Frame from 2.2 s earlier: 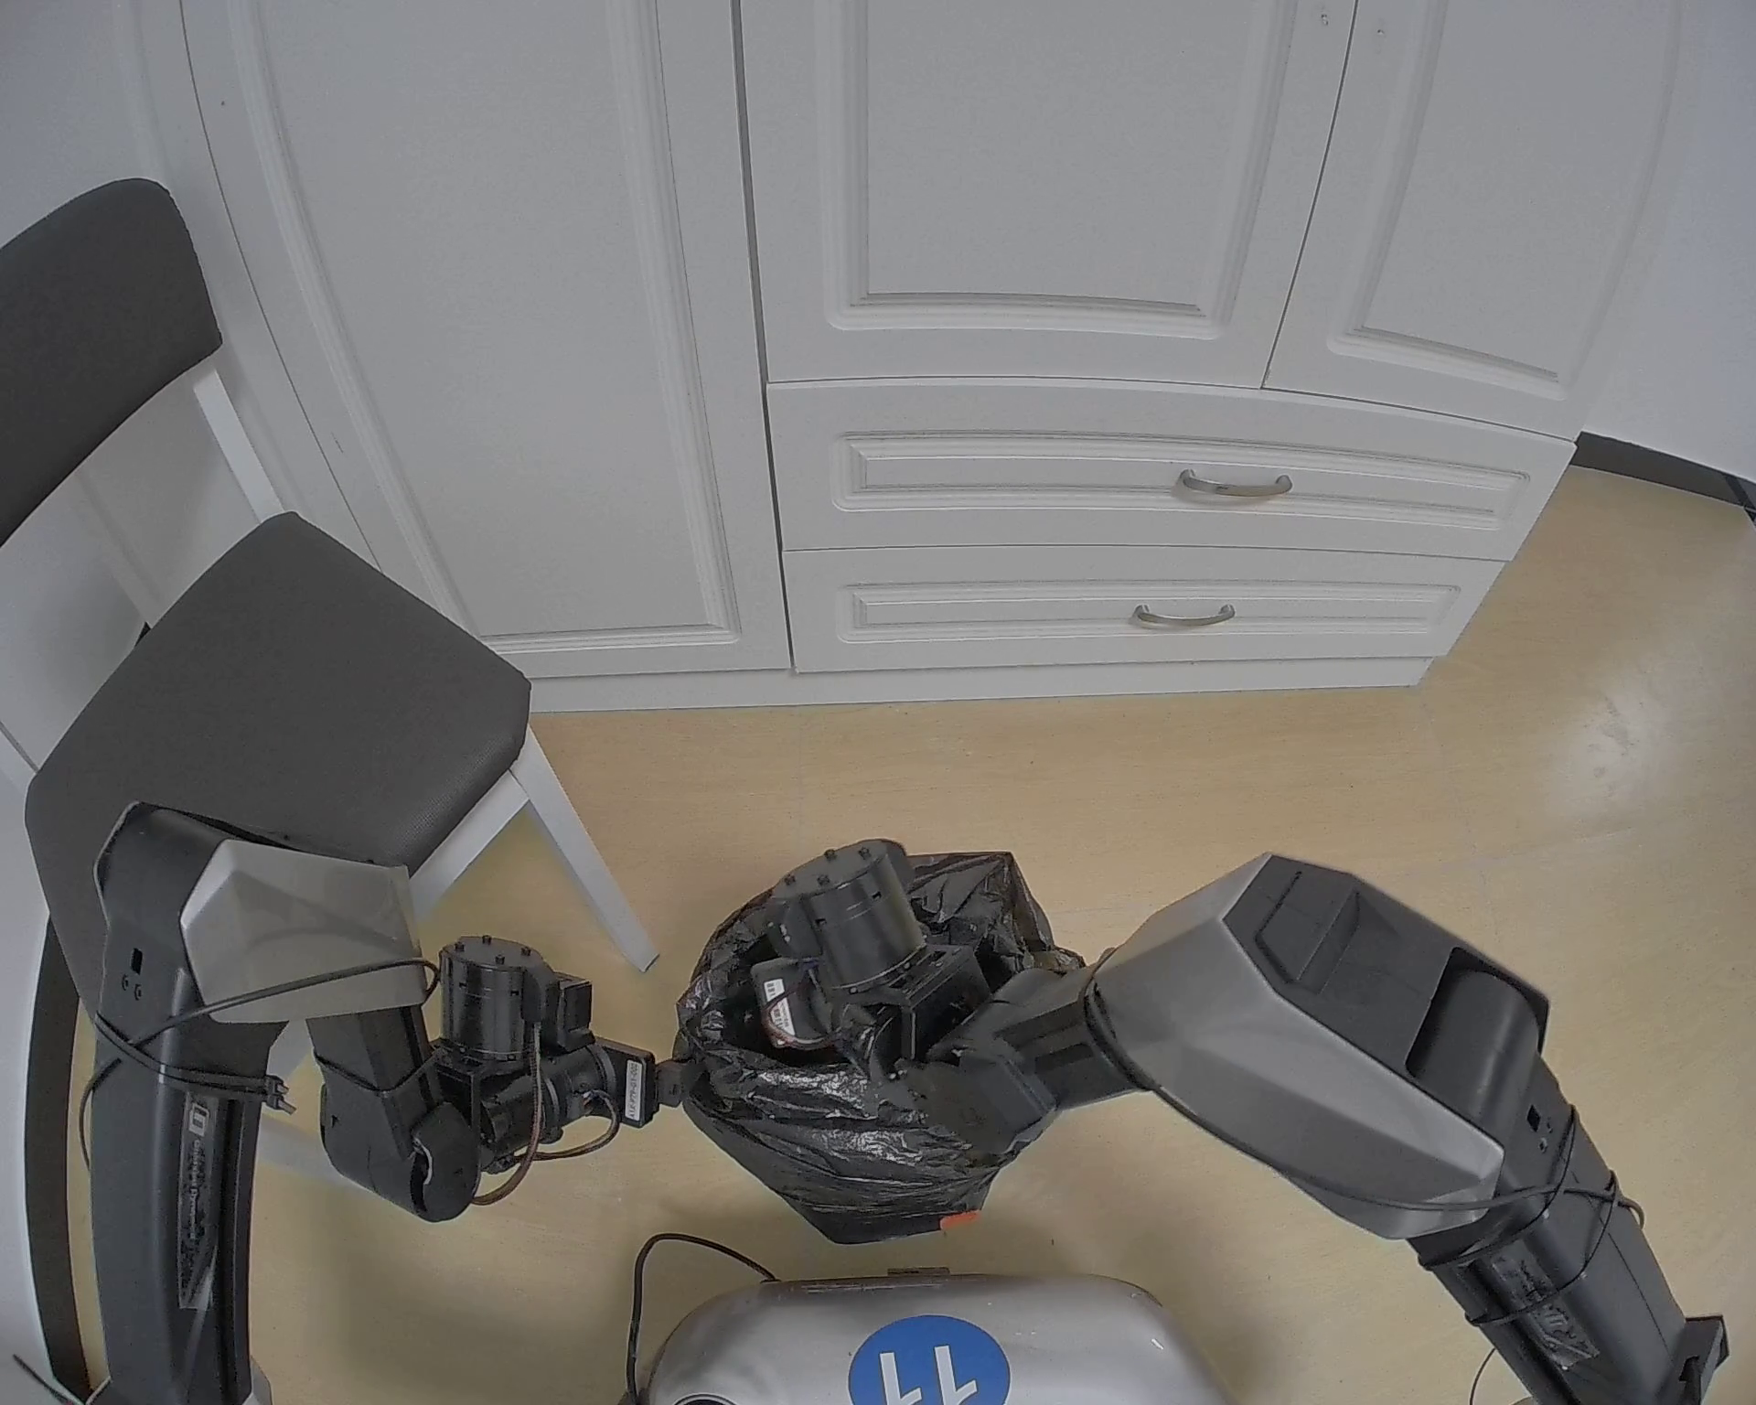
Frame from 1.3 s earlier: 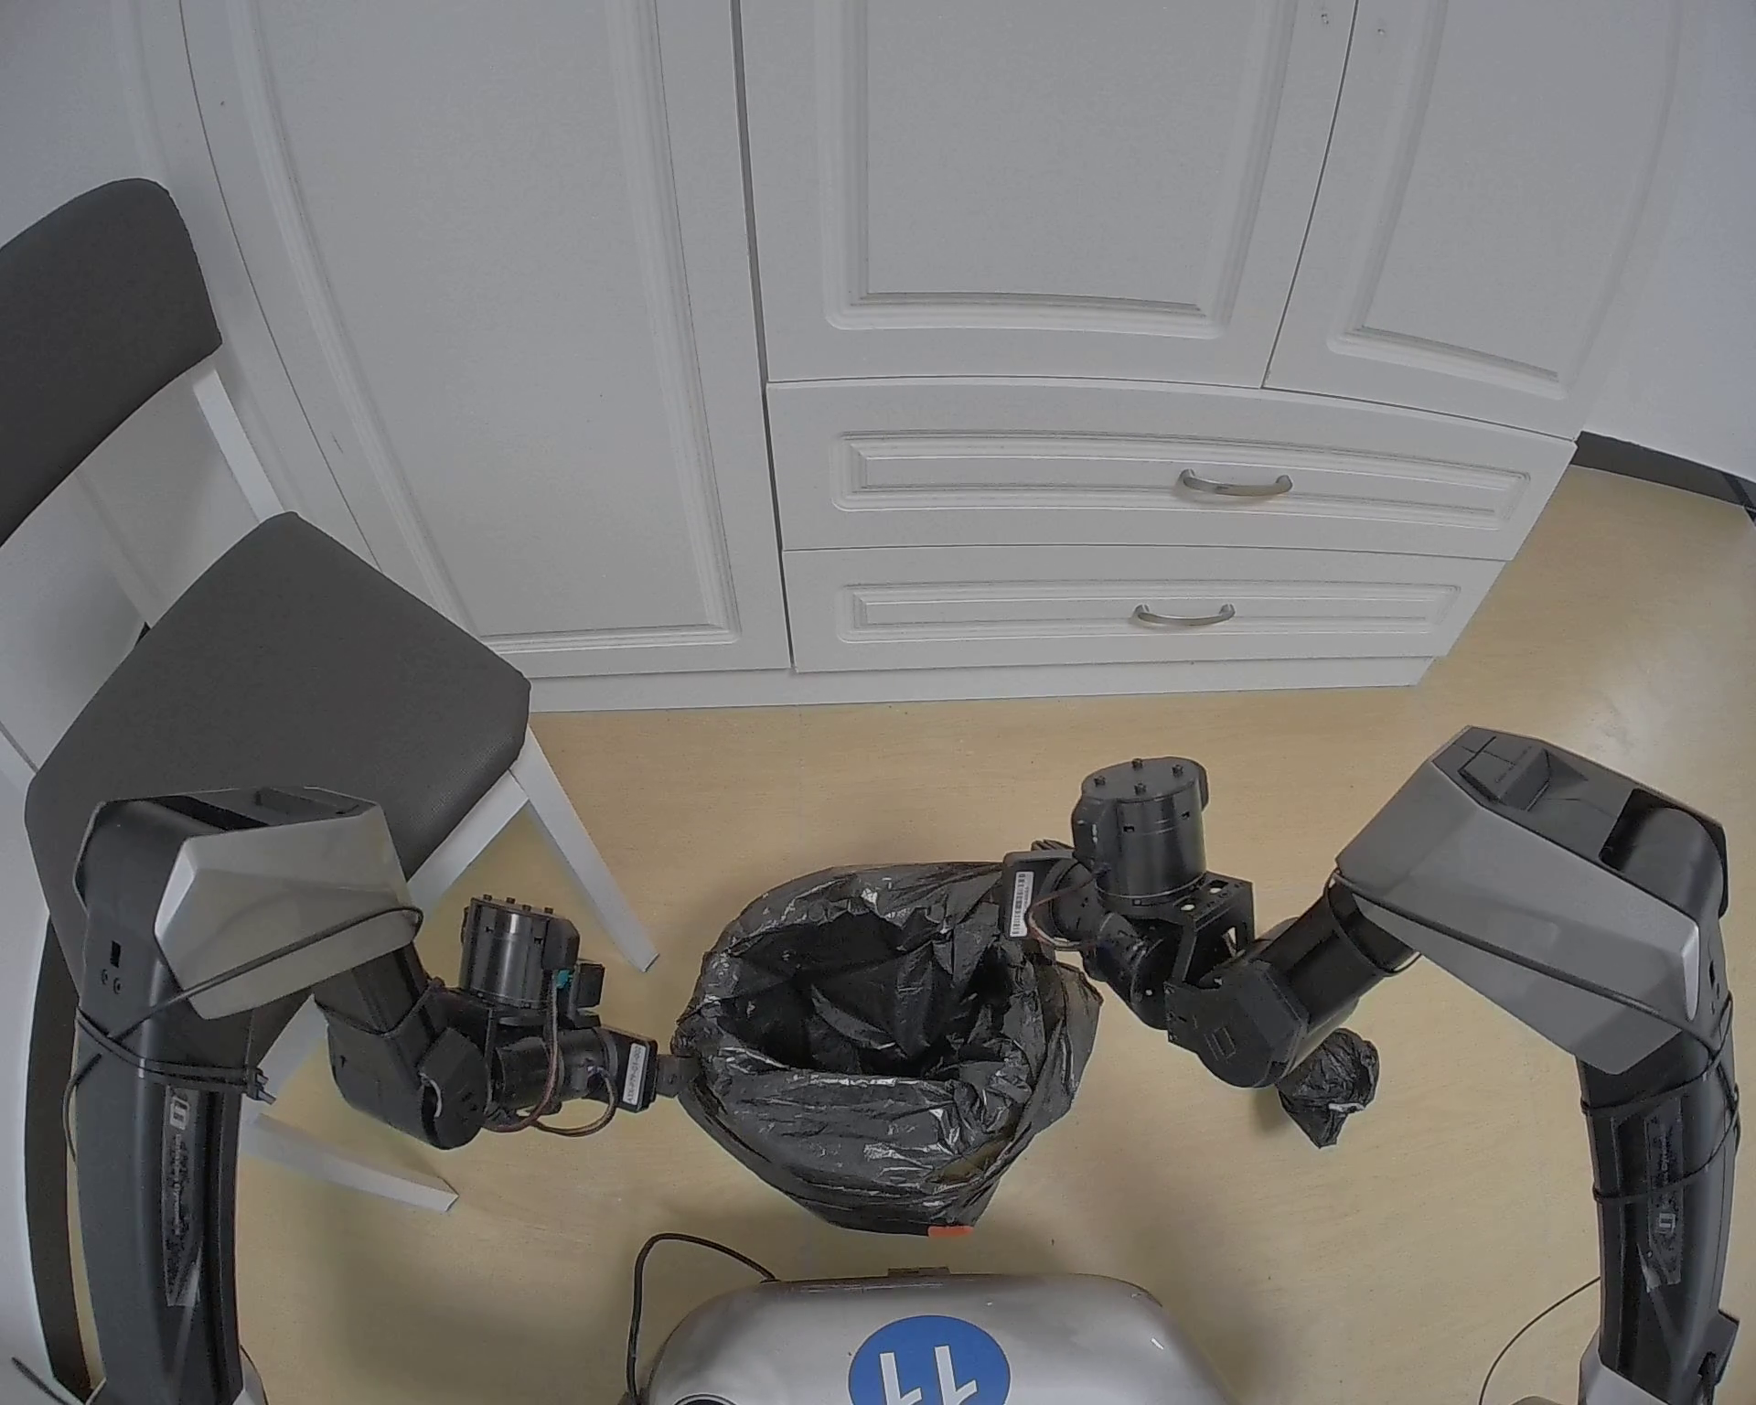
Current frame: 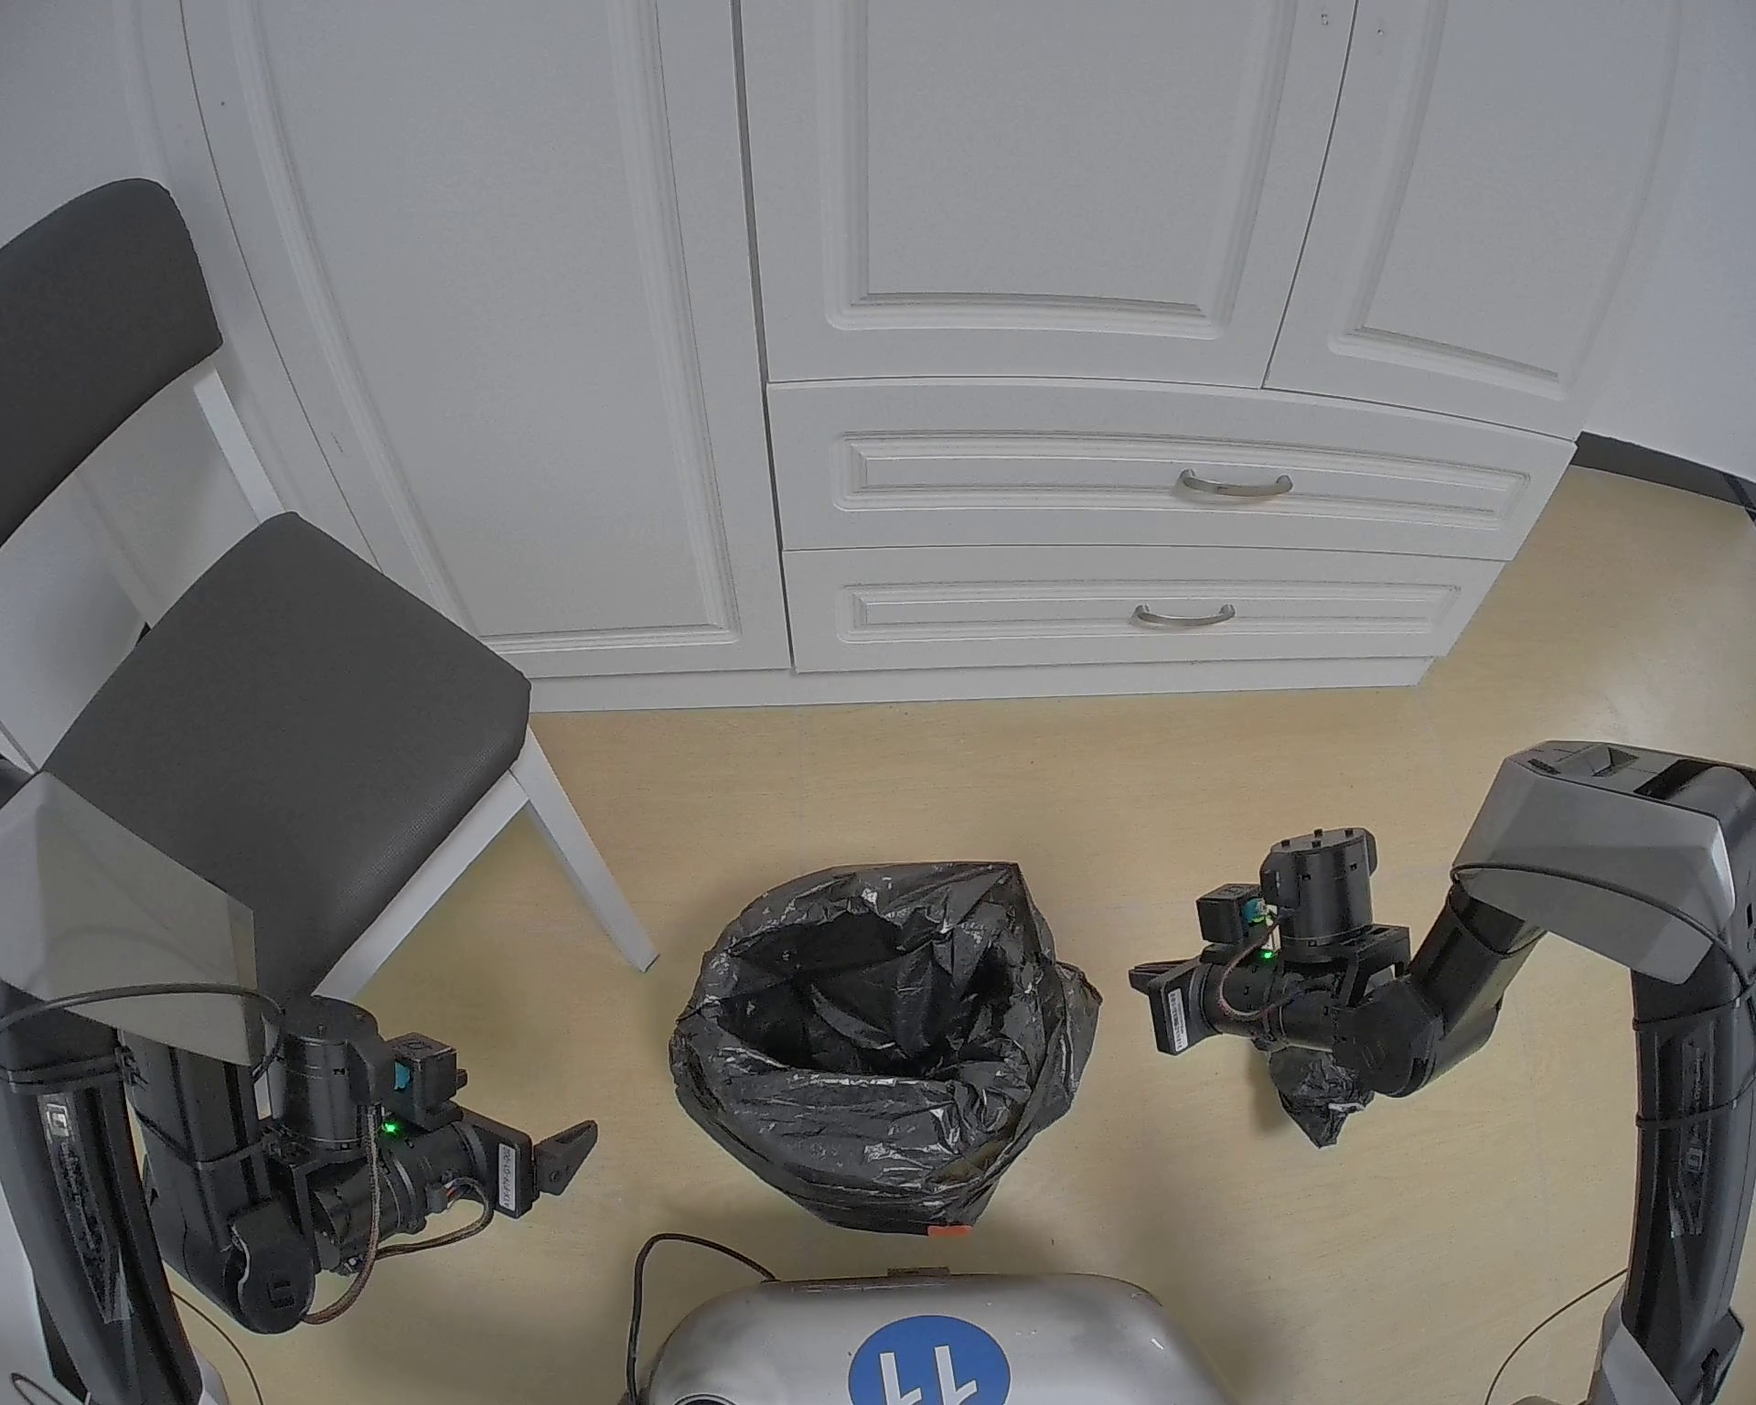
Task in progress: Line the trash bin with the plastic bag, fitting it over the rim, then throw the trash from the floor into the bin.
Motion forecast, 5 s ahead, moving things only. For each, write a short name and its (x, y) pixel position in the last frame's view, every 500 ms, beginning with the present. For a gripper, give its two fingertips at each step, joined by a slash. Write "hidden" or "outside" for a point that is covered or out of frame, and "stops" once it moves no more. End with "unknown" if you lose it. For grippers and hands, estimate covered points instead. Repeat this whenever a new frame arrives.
robot's left gripper: (464, 1085)/(588, 1134) (455, 1095)/(579, 1143) (452, 1104)/(576, 1153) (450, 1104)/(575, 1153) (450, 1105)/(574, 1154) (447, 1105)/(571, 1152) (451, 1100)/(575, 1147) (450, 1089)/(575, 1138) (439, 1064)/(570, 1113) (456, 976)/(607, 1038) (434, 905)/(604, 980)
robot's right gripper: (1133, 976)/(1138, 974) (1081, 1013)/(1149, 973) (1070, 1026)/(1139, 982) (1042, 1009)/(1109, 959) (1055, 976)/(1058, 973) (1049, 939)/(1052, 936) (1017, 947)/(1019, 945) (1042, 968)/(1096, 926) (1131, 872)/(1197, 878) (1179, 872)/(1255, 898) (1184, 899)/(1278, 888)

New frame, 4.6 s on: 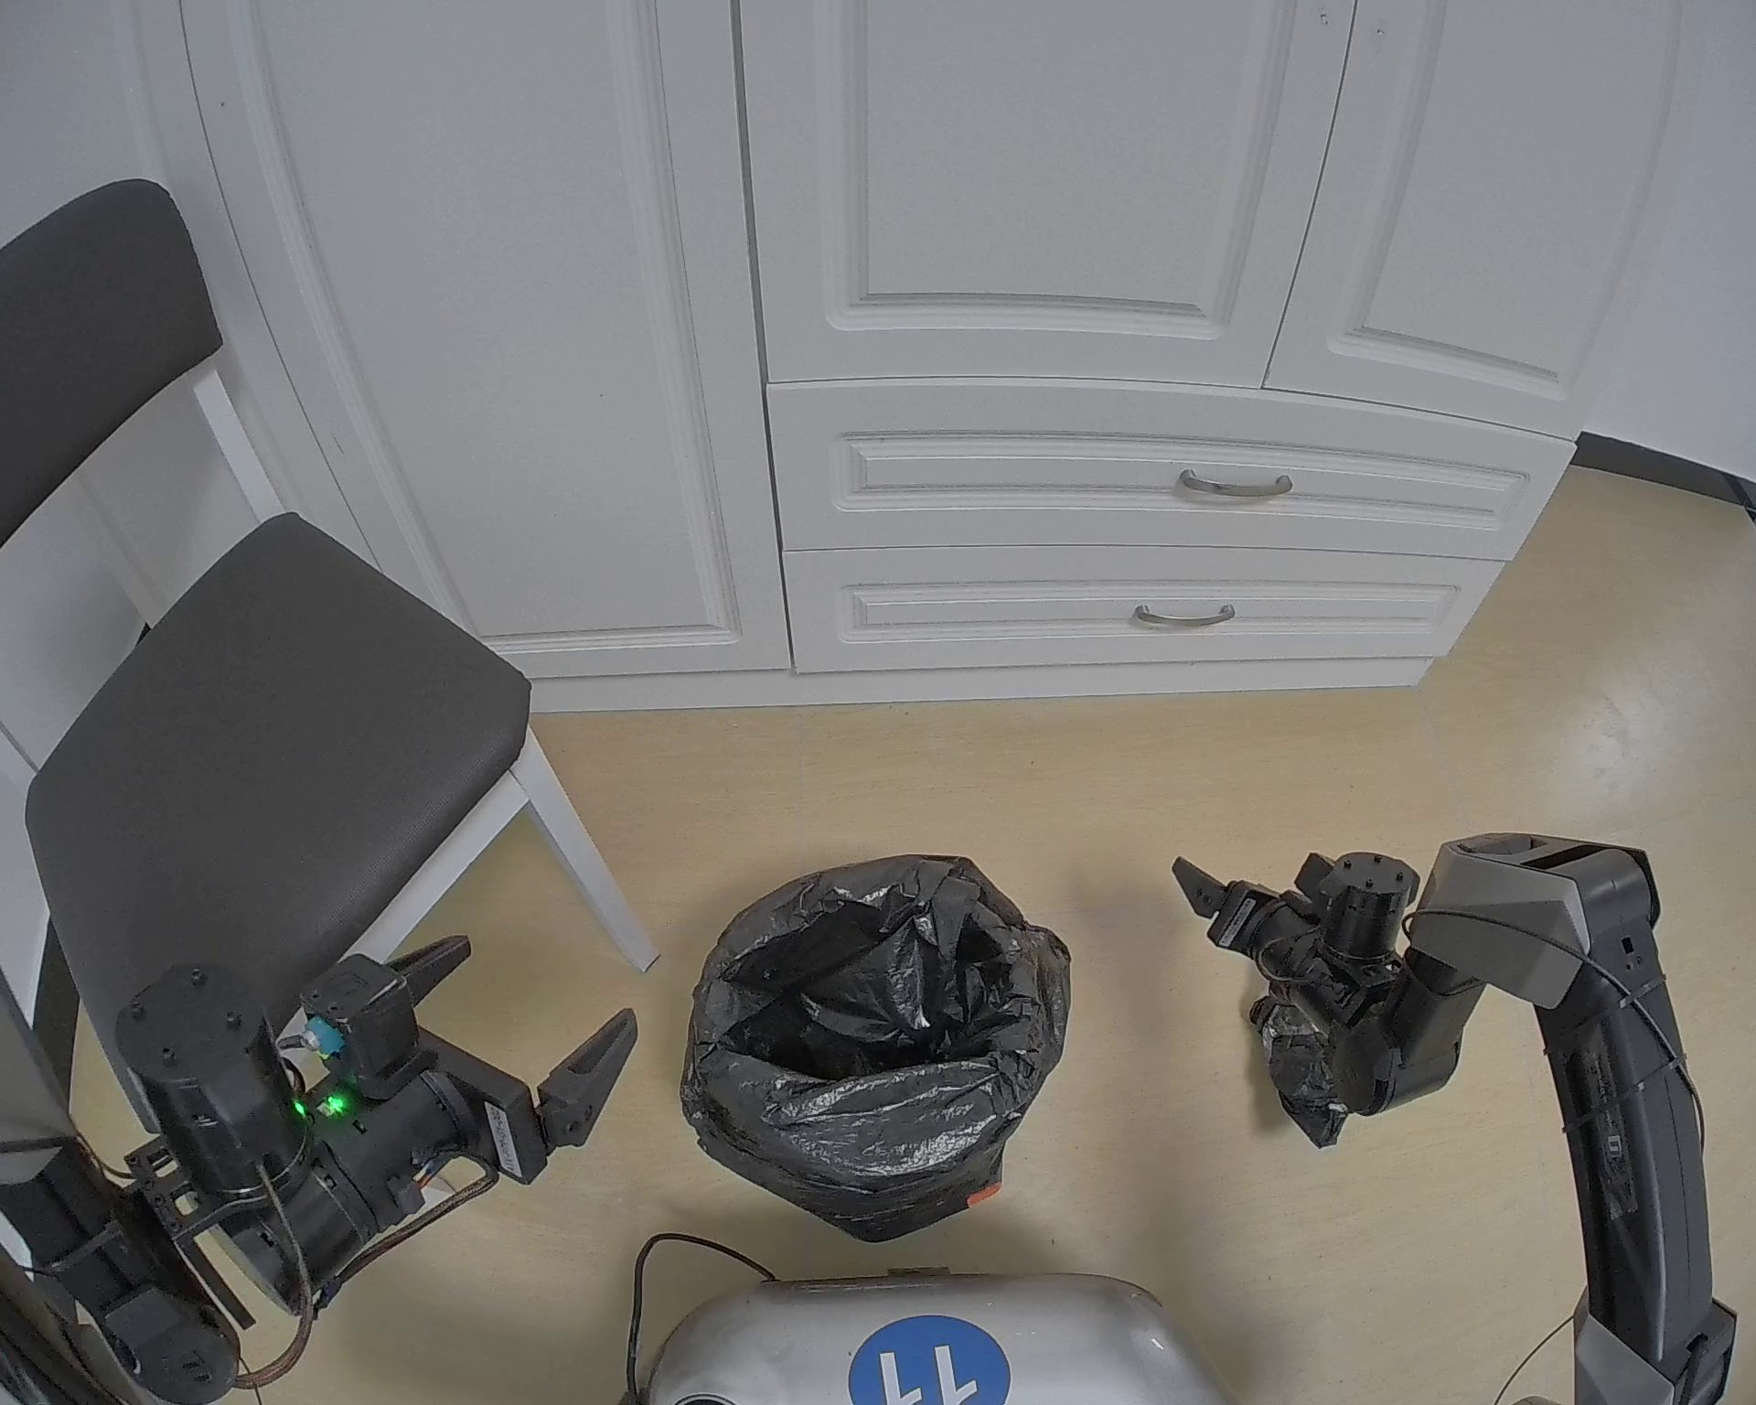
small crumpled black bag: (1317, 1073) (1317, 1073) (1317, 1073) (1317, 1073) (1315, 1073) (1312, 1073) (1313, 1073) (1315, 1074) (1320, 1071) (1331, 1028) (1330, 910)
crumpled white wrapper: (1303, 985) (1303, 985) (1303, 985) (1303, 985) (1303, 985) (1303, 985) (1303, 985) (1302, 988) (1305, 987) (1324, 950) (1329, 827)
robot's left gripper: (466, 955)/(625, 1026) (421, 894)/(592, 970) (294, 769)/(473, 854) (193, 685)/(369, 764) (184, 669)/(357, 740) (173, 654)/(345, 719) (177, 656)/(349, 721) (177, 655)/(349, 721) (176, 653)/(347, 719) (170, 647)/(341, 710) (148, 627)/(317, 687)
robot's right gripper: (1181, 863)/(1257, 889) (1197, 913)/(1292, 894) (1303, 968)/(1398, 950) (1304, 899)/(1388, 907) (1268, 952)/(1348, 962) (1258, 1008)/(1337, 1017) (1258, 1003)/(1337, 1012) (1259, 965)/(1335, 983) (1287, 980)/(1306, 985) (1317, 945)/(1325, 946) (1329, 823)/(1336, 825)

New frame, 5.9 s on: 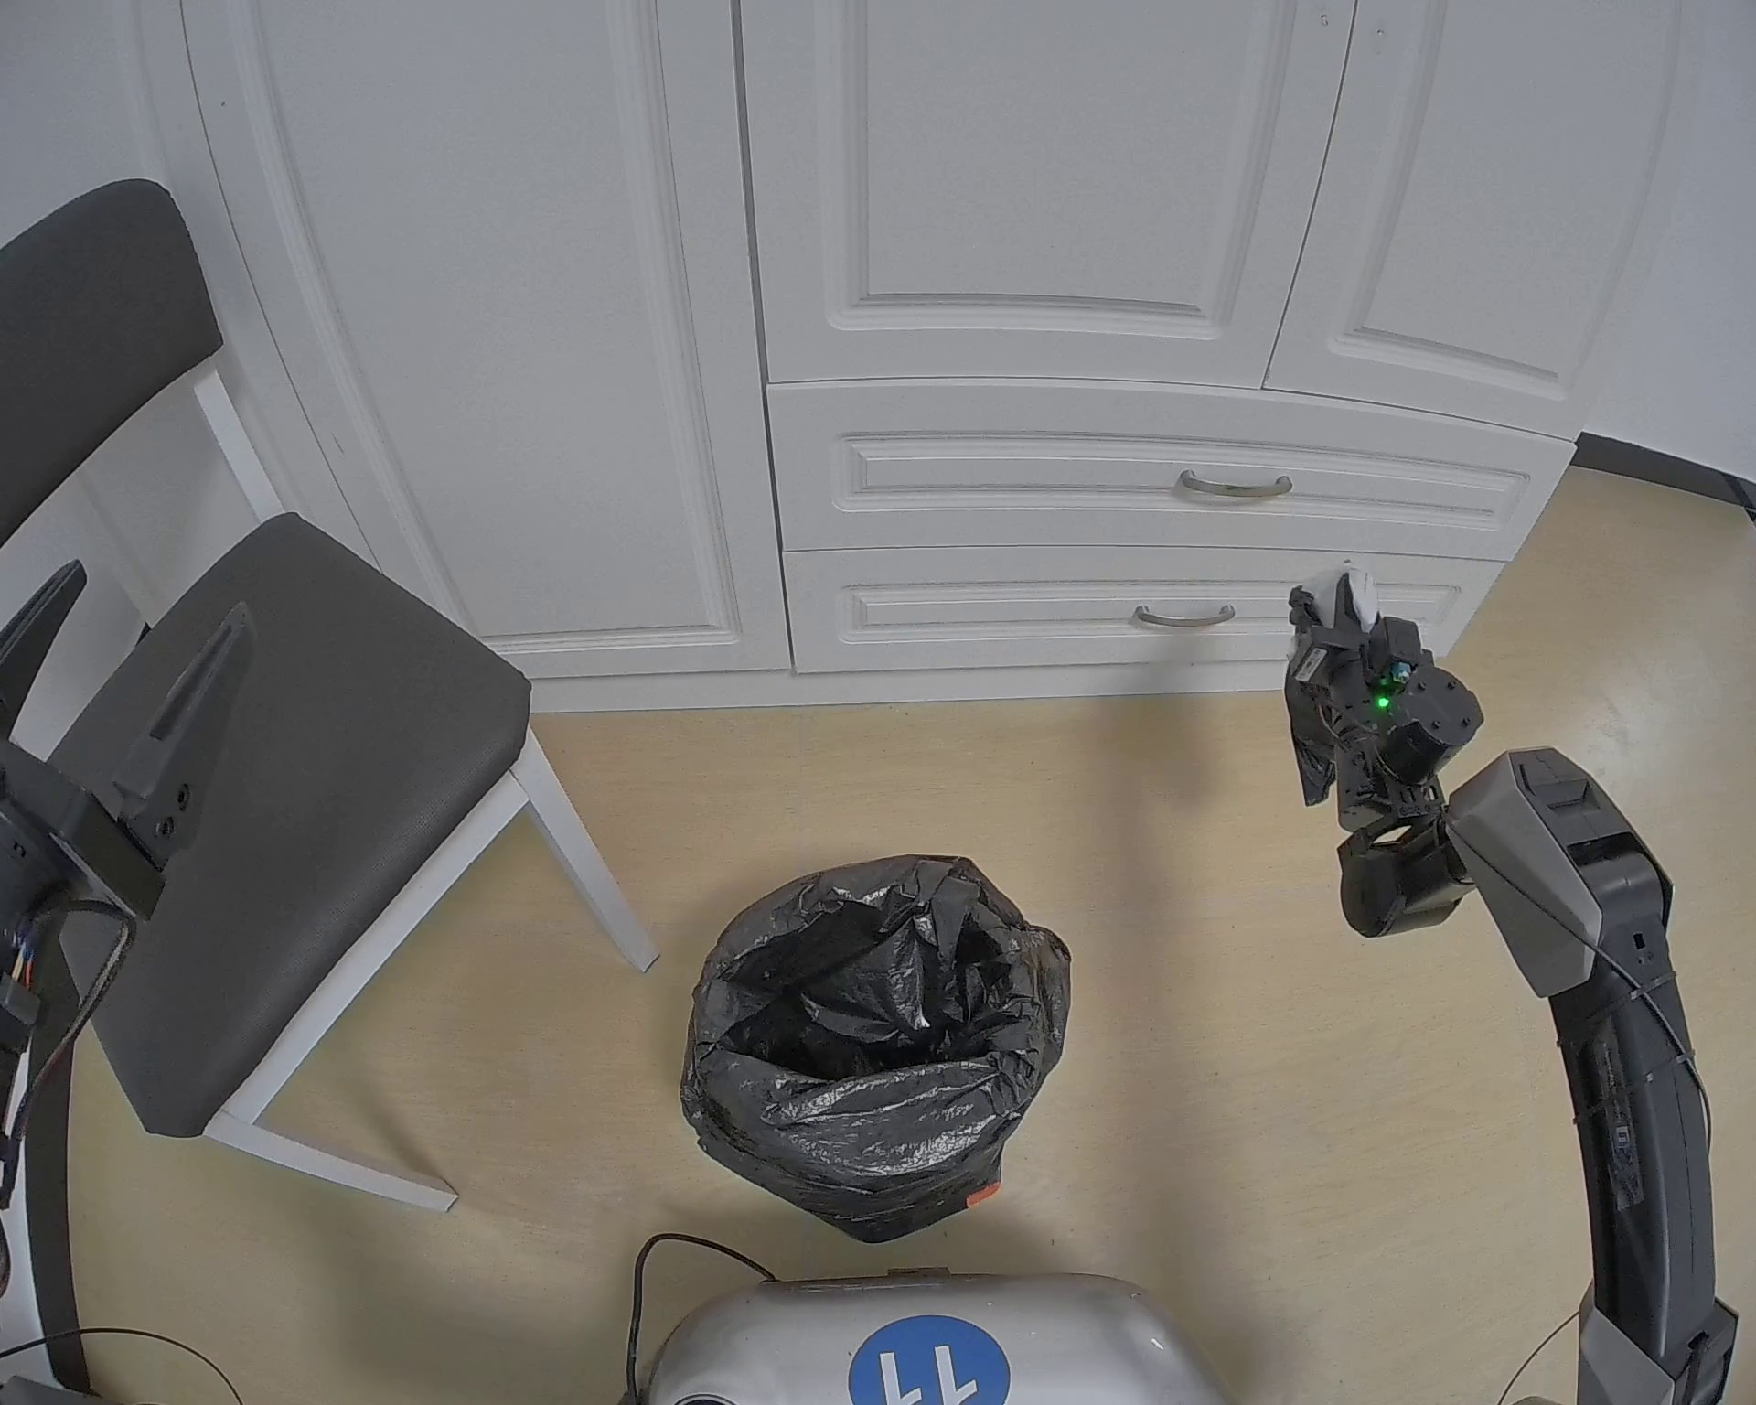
small crumpled black bag: (1328, 700) (1249, 664) (1141, 668) (993, 769) (884, 885) (847, 907) (835, 981) (830, 1069) (844, 1069) (870, 969) (877, 916)
crumpled white wrapper: (1339, 606) (1264, 544) (1175, 528) (1019, 611) (893, 715) (846, 748) (826, 846) (812, 960) (820, 963) (858, 854) (878, 810)
robot's left gripper: (80, 579)/(238, 624) (45, 554)/(200, 598) (8, 537)/(157, 582) (3, 570)/(151, 630) outside/(71, 652) outside/(41, 660) stops
robot's right gripper: (1346, 578)/(1355, 580) (1267, 517)/(1278, 518) (1171, 483)/(1183, 485) (1002, 573)/(1015, 574) (868, 695)/(883, 695) (838, 726)/(851, 726) (834, 799)/(846, 799) (812, 943)/(825, 940) (804, 962)/(816, 959) (867, 851)/(878, 850) (893, 736)/(905, 737)

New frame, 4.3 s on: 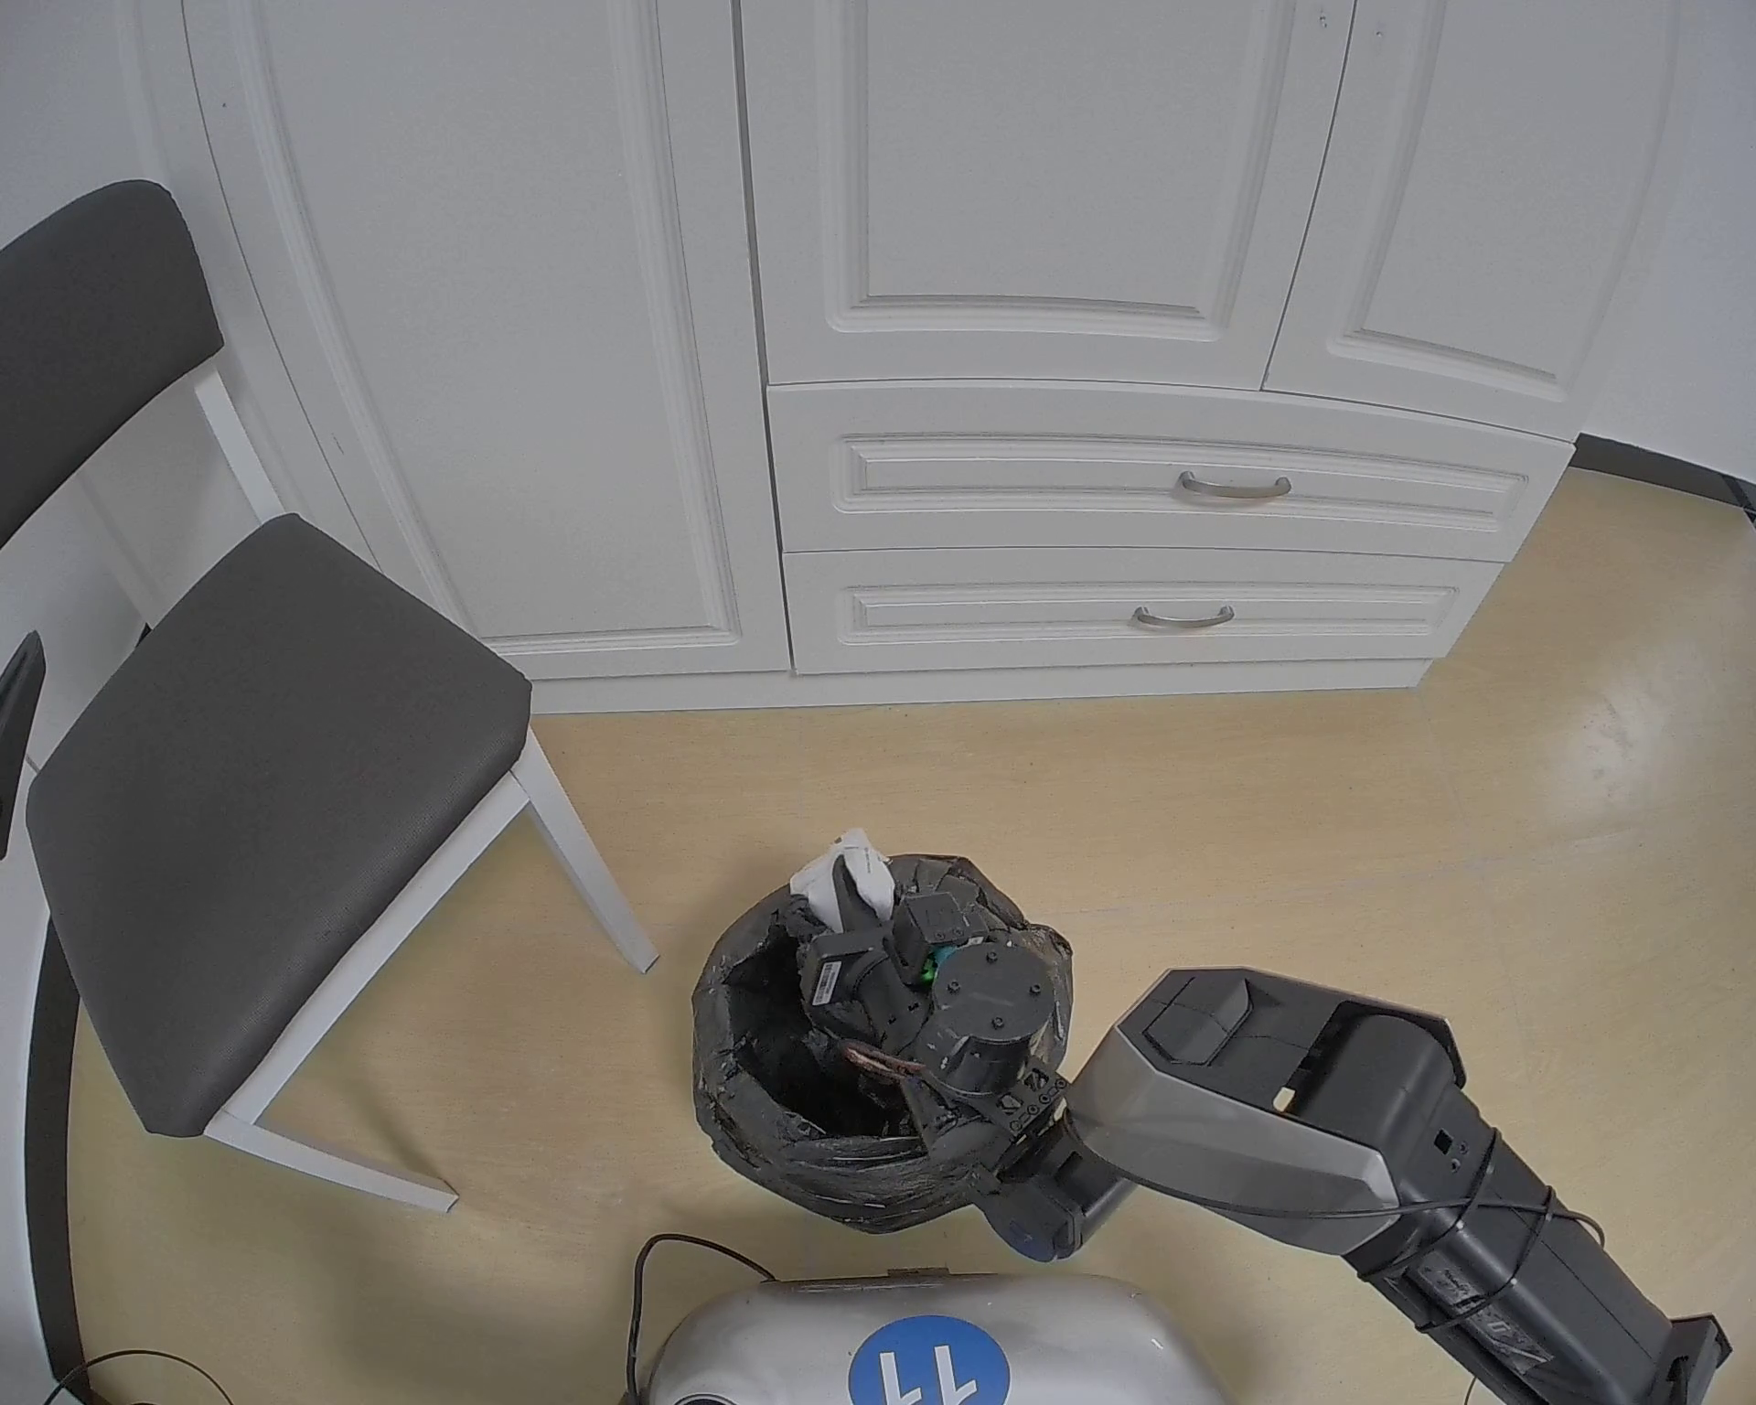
trash bin with black liner: (881, 1043) (892, 1018) (883, 1043) (885, 1092) (880, 1103) (878, 1103) (878, 1103) (878, 1103) (893, 1094) (907, 1085) (922, 1076)
small crumpled black bag: (864, 1002) (878, 919) (876, 910) (847, 992) (831, 995) (831, 1045) (831, 1078) (845, 1073) (870, 1079) (894, 1086) (919, 1092)
crumpled white wrapper: (845, 884) (878, 810) (878, 810) (839, 893) (820, 876) (818, 908) (823, 960) (845, 1007) (850, 1033) (854, 1058) (859, 1084)
robot's left gripper: outside/(32, 650) outside/(32, 652) outside/(33, 653) outside/(32, 655) outside/(28, 652) outside/(29, 656) outside/(30, 656) outside/(27, 654) outside/(29, 657) outside/(66, 684) outside/(87, 698)
robot's right gripper: (841, 862)/(853, 860) (885, 783)/(897, 783) (881, 770)/(894, 771) (822, 910)/(835, 909) (812, 863)/(825, 862) (812, 894)/(826, 892) (815, 947)/(826, 946) (773, 970)/(874, 957) (776, 946)/(905, 929) (878, 846)/(1013, 822) (1010, 743)/(1148, 725)

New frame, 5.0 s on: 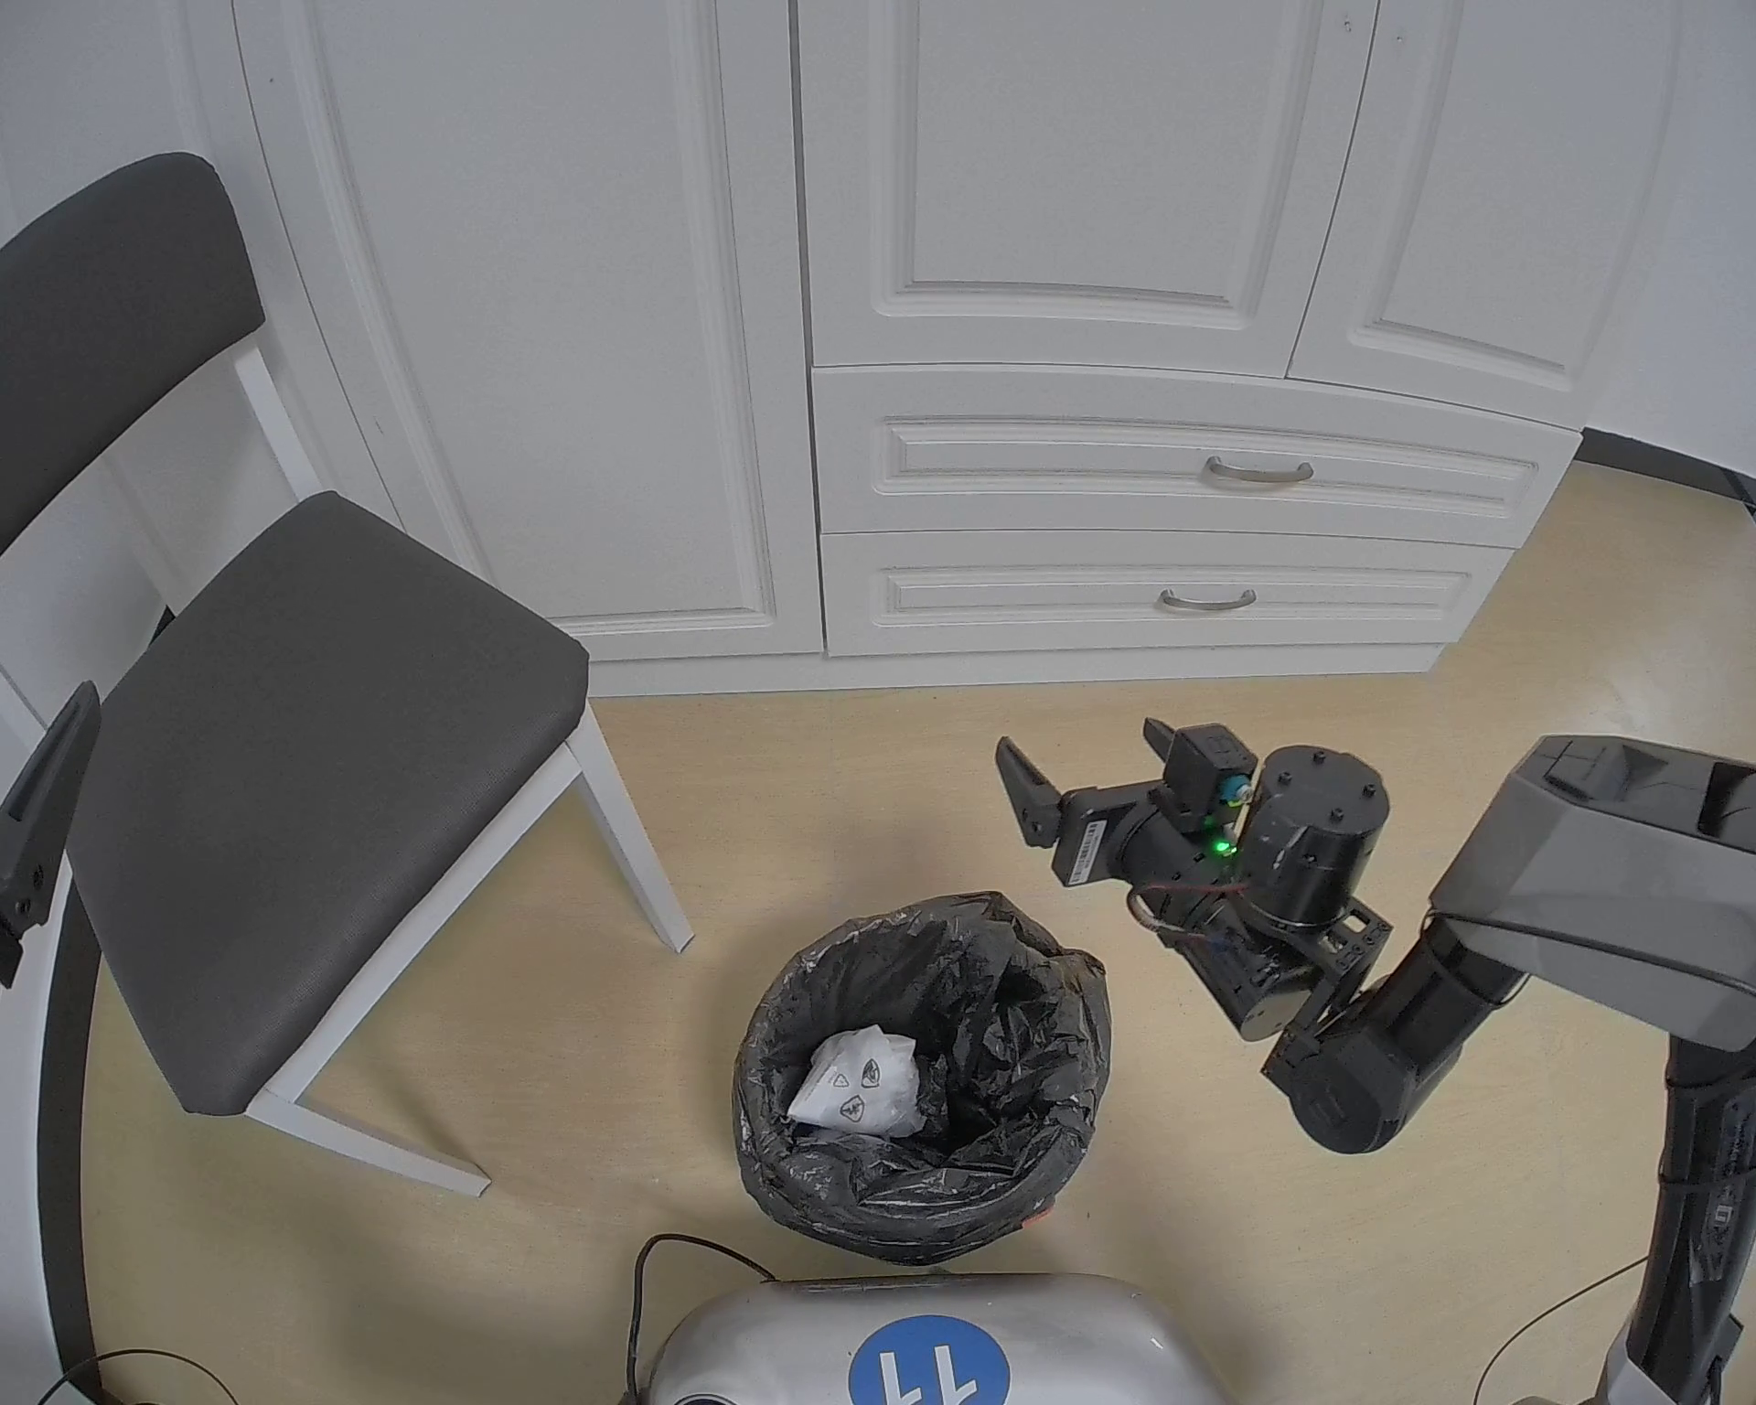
trash bin with black liner: (922, 1076) (922, 1060) (922, 1044) stops
small crumpled black bag: (919, 1092) (919, 1076) (919, 1060) stops
crumpled white wrapper: (859, 1084) (860, 1067) (861, 1050) stops
robot's left gripper: outside/(87, 698) outside/(122, 703) outside/(138, 710) outside/(109, 688) outside/(37, 682) outside outside outside/(11, 1098) (41, 1160)/(158, 1206) (43, 1162)/(161, 1209) (73, 1182)/(201, 1243)
robot's right gripper: (1010, 743)/(1148, 725) (1129, 705)/(1267, 687) (1212, 665)/(1349, 653) (1376, 610)/(1504, 613) (1608, 682)/(1713, 683) outside outside outside (1694, 1134)/outside (1679, 1150)/outside (1670, 1158)/outside

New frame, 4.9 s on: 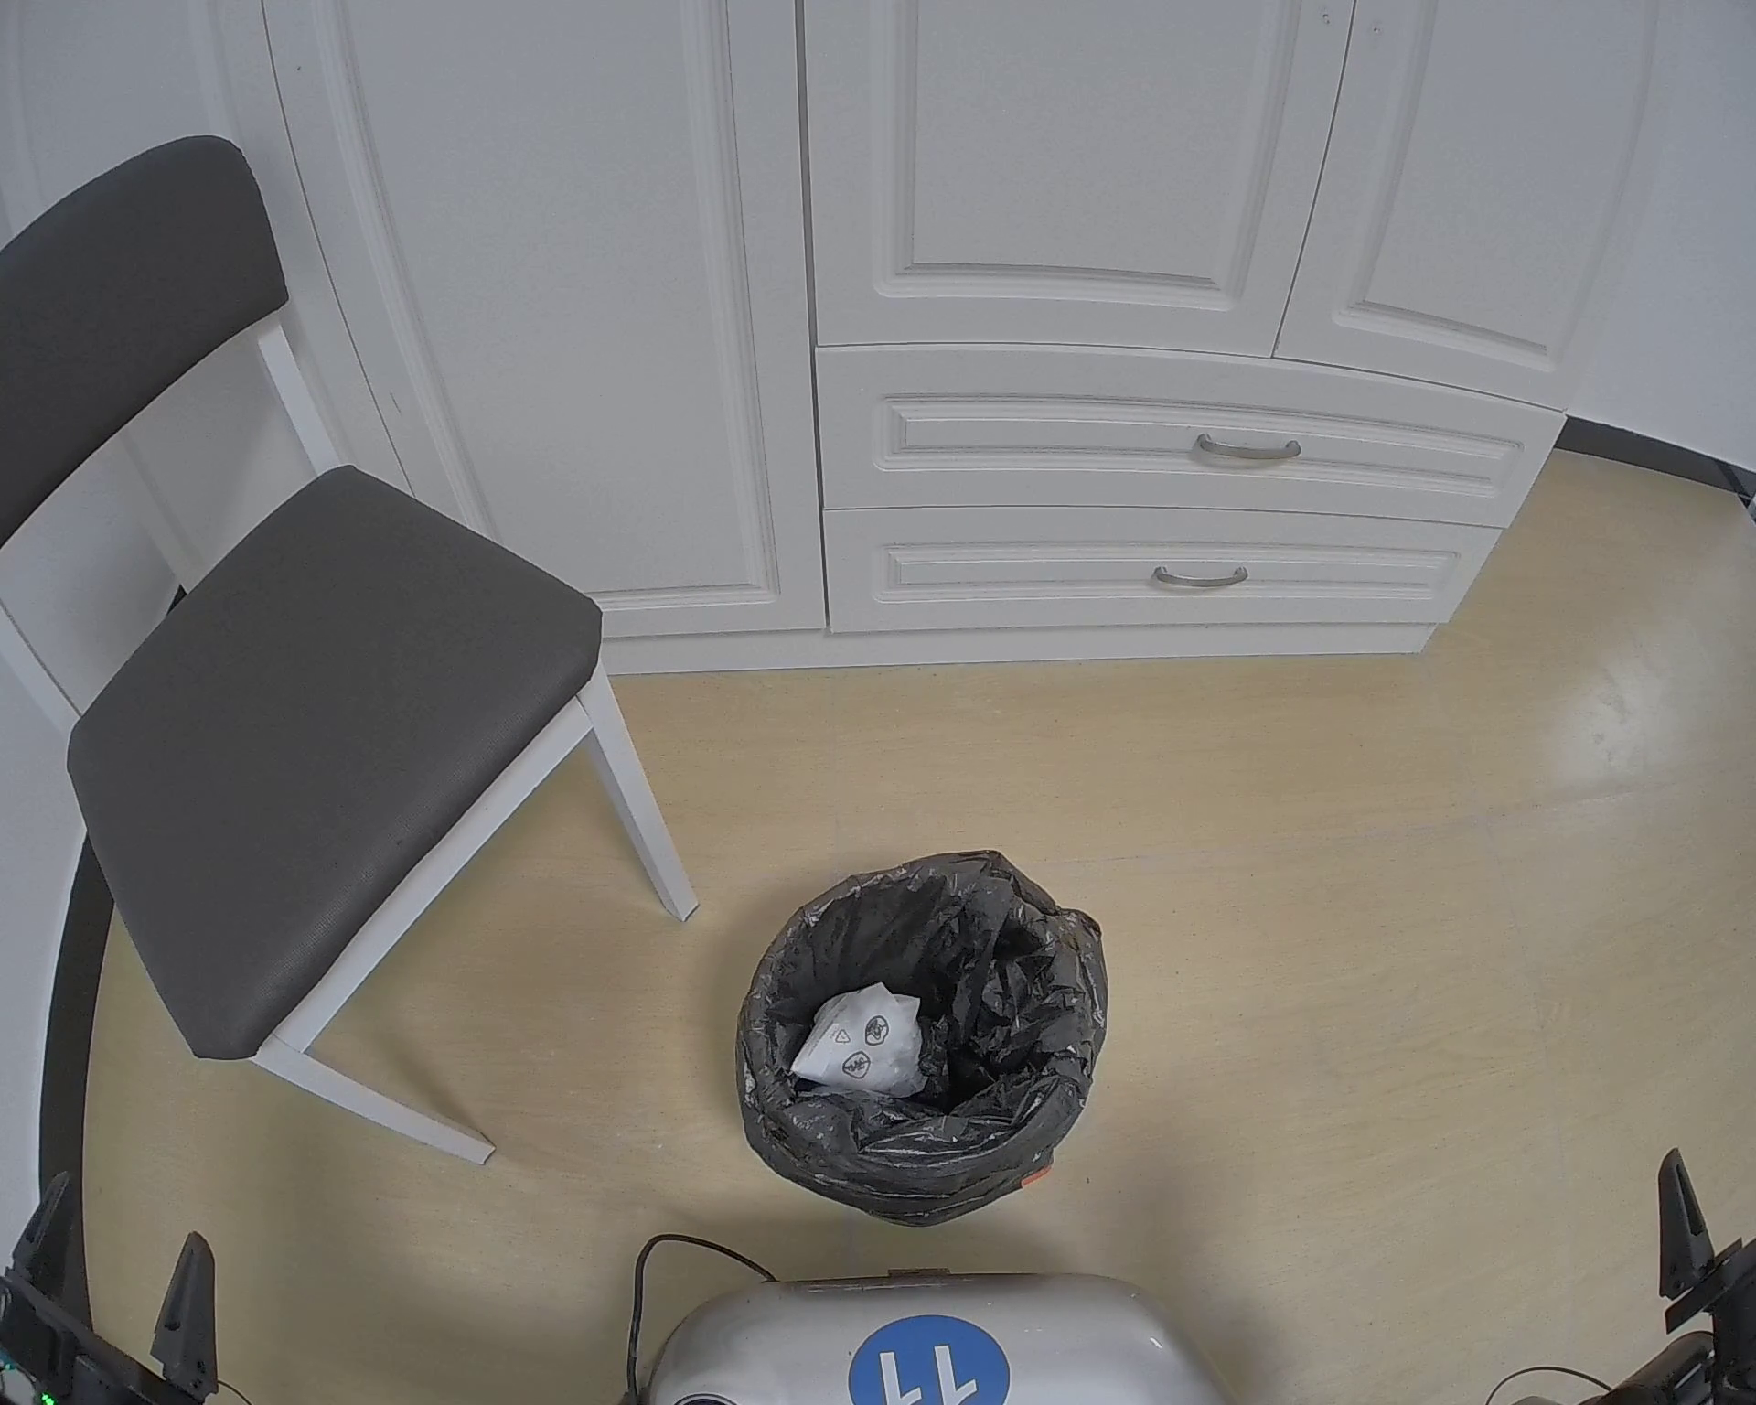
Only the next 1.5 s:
robot's right gripper: (1672, 1157)/outside (1638, 1191)/(1733, 1130) stops

